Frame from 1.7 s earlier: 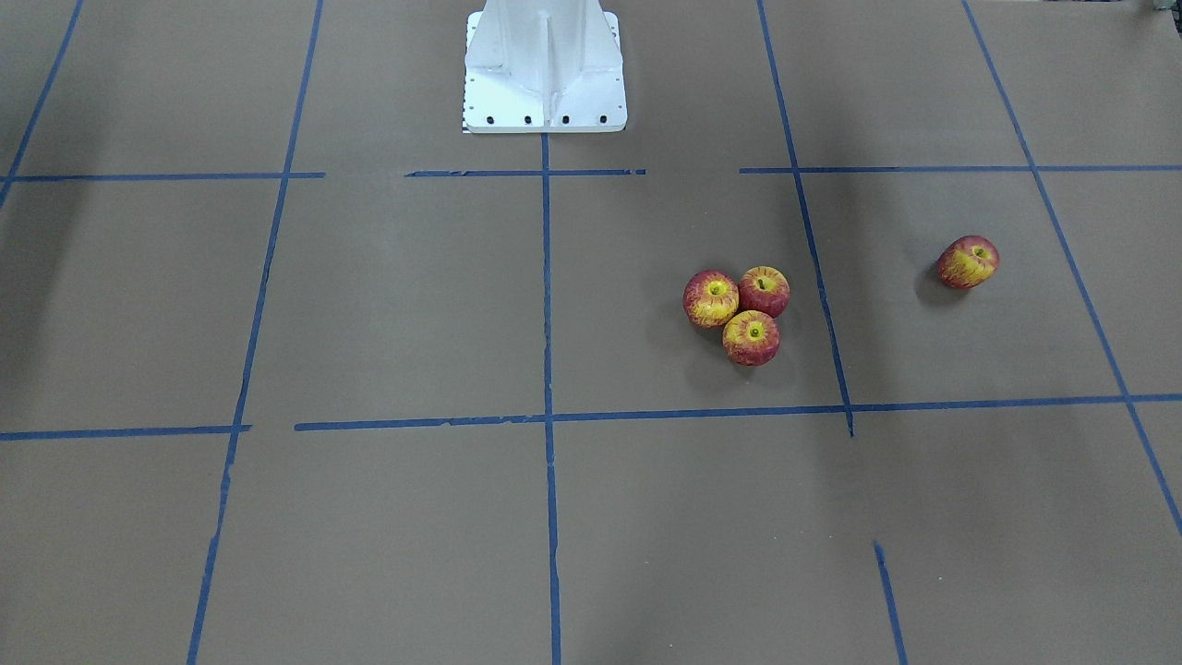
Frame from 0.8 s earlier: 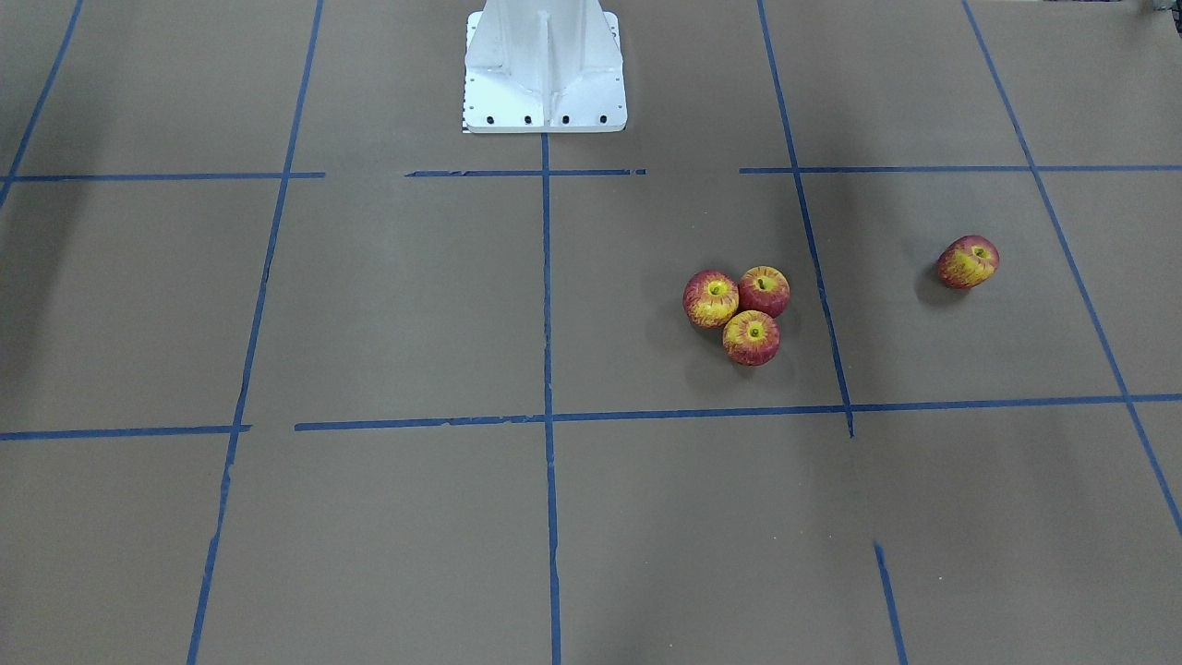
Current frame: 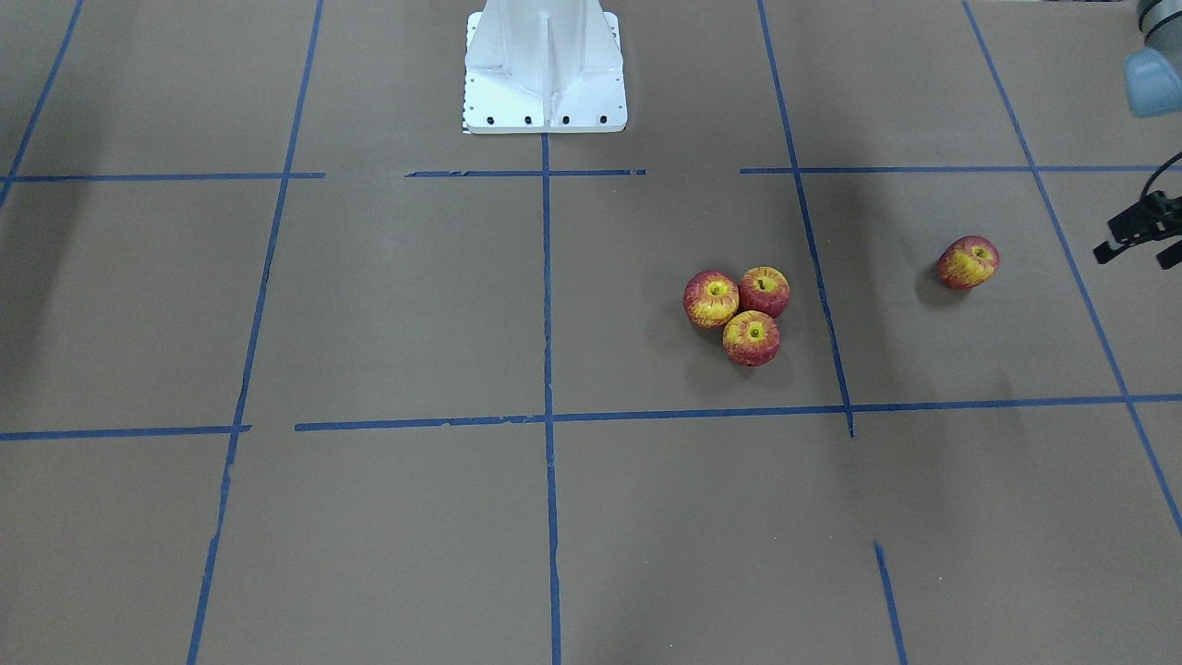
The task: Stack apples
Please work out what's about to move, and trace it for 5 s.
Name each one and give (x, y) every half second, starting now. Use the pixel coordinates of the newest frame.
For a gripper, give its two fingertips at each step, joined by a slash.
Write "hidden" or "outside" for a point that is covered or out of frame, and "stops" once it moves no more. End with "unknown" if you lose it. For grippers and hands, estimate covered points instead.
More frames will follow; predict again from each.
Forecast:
red-yellow apple: (968, 262) (968, 262) (968, 262) (968, 262) (967, 261) (967, 260) (966, 259) (876, 278) (827, 286) (800, 288) (772, 290)
robot's left gripper: (1158, 265)/(1099, 260) (1052, 271)/(1000, 269) (1012, 273)/(960, 272) (1008, 277)/(954, 278) (992, 274)/(940, 274) (981, 268)/(931, 269) (969, 257)/(929, 258) (887, 276)/(848, 283) (817, 285)/(776, 296) (792, 288)/(750, 298) (778, 289)/(736, 299)

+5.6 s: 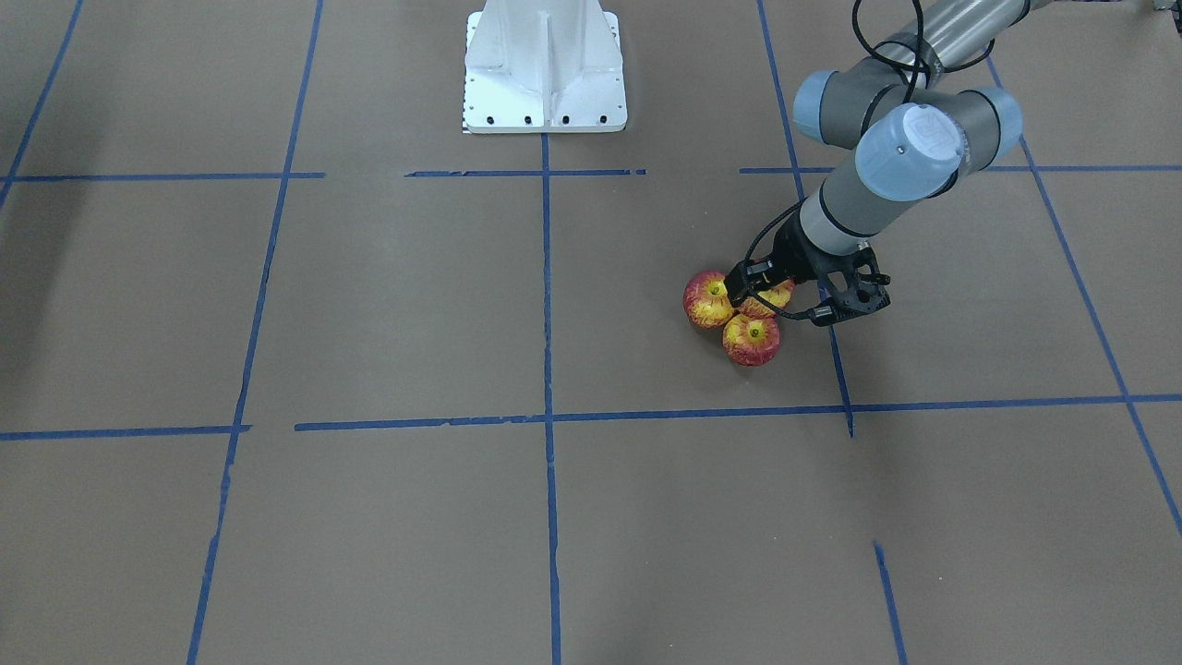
robot's left gripper: (775, 291)/(732, 302) (775, 292)/(732, 303) (776, 289)/(726, 301) (783, 287)/(727, 300) (860, 295)/(802, 305) (1042, 283)/(976, 285) outside/(1153, 242) outside outside stops

